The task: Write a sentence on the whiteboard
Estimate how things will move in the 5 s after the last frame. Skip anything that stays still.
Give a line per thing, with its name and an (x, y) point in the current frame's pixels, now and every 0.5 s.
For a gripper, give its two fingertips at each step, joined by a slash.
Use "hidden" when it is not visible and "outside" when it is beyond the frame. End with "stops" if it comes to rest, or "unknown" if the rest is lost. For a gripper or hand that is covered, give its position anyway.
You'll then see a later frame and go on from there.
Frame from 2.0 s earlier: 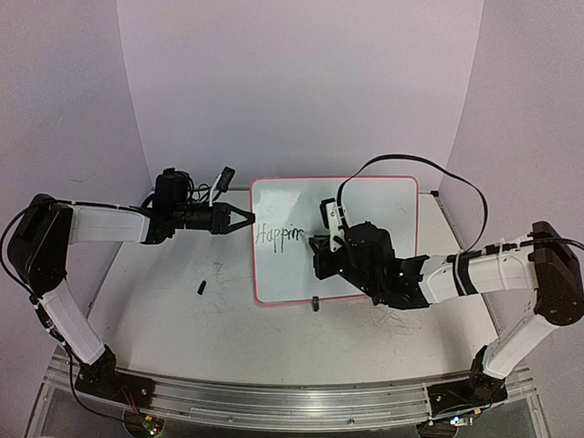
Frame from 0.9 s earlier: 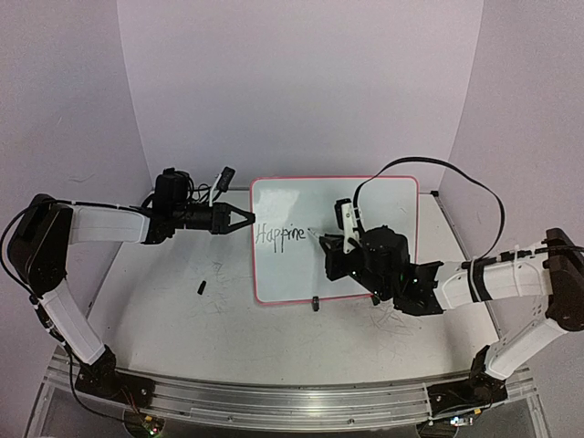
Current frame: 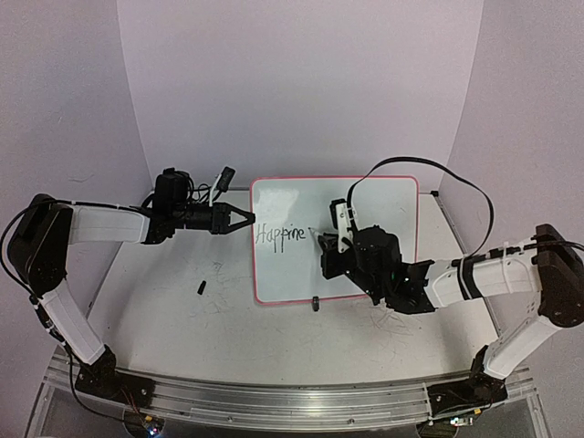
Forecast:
white marker pen: (318, 238) (318, 243) (320, 244) (321, 247) (321, 245) (328, 237) (328, 240) (326, 237) (326, 239) (326, 241) (329, 244)

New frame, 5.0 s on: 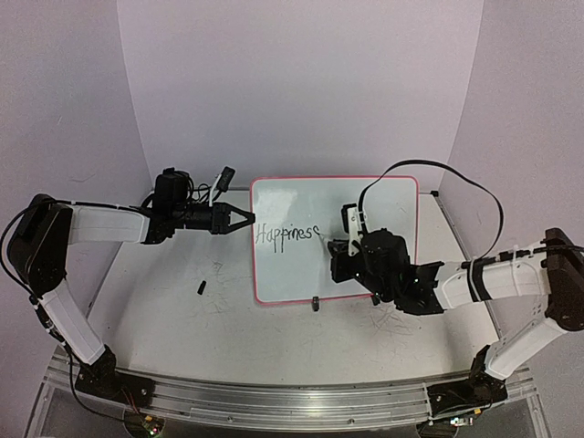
white marker pen: (329, 245) (328, 247) (327, 246) (330, 243) (334, 239) (337, 237) (339, 238) (340, 240) stops
right gripper: (328, 245)/(332, 241) (327, 246)/(331, 243) (325, 246)/(330, 242) (328, 242)/(333, 238) (332, 239)/(337, 235) (335, 237)/(340, 233) (338, 238)/(342, 234) (338, 241)/(343, 236) stops

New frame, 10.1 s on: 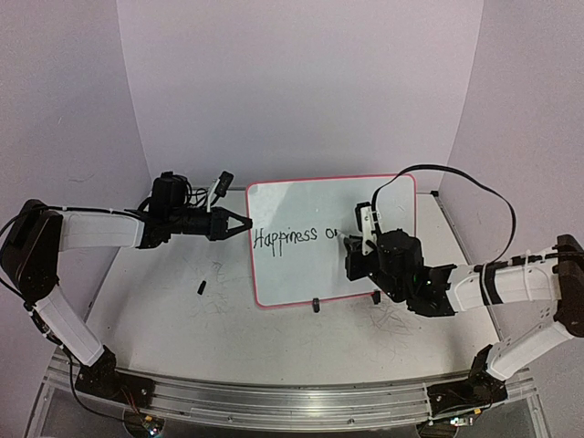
white marker pen: (345, 240) (349, 238) (350, 242) (353, 242) (362, 234) (361, 235) (359, 237) (358, 239) (359, 245) (361, 242) (362, 236)
right gripper: (343, 240)/(348, 236) (347, 238)/(351, 234) (349, 242)/(353, 238) (351, 242)/(356, 238) (360, 235)/(364, 231) (359, 236)/(364, 232) (358, 237)/(362, 233) (356, 239)/(361, 235) (357, 245)/(361, 241) (360, 242)/(364, 238) (360, 236)/(365, 232)

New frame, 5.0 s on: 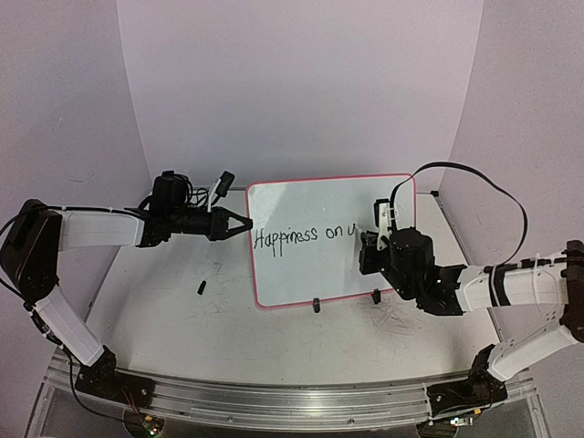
white marker pen: (362, 235) (362, 237) (363, 245) (360, 250) (362, 247) (368, 240) (366, 237) (366, 239) (366, 240) (368, 242) (371, 240)
right gripper: (360, 235)/(365, 232) (361, 237)/(365, 233) (361, 245)/(365, 242) (359, 251)/(363, 247) (360, 247)/(365, 243) (367, 240)/(371, 236) (365, 237)/(370, 234) (365, 239)/(370, 235) (365, 240)/(370, 237) (367, 242)/(371, 239) (370, 240)/(375, 237)

